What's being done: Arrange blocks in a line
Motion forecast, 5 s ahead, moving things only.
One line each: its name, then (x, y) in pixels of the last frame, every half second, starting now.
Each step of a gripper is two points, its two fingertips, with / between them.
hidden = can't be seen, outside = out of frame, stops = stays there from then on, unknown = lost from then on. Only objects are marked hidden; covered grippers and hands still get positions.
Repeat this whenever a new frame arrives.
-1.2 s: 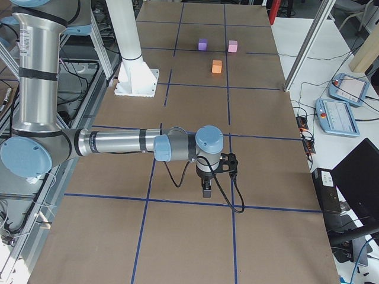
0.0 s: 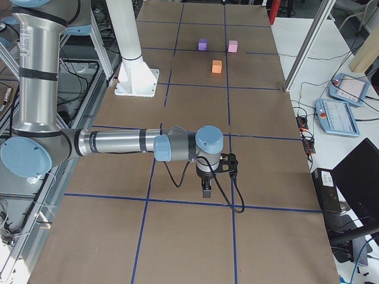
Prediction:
orange block: (217, 67) (217, 67) (217, 67) (217, 67) (217, 67) (217, 67) (217, 64) (220, 50) (220, 46) stops
right gripper: (224, 5)/(224, 1) (228, 22)/(228, 18) (226, 38)/(226, 33) (222, 54)/(222, 48) (219, 67)/(219, 61) (219, 70)/(219, 65) (219, 67)/(219, 62) (221, 53)/(221, 48) (221, 49)/(221, 44) (219, 49)/(219, 44) outside

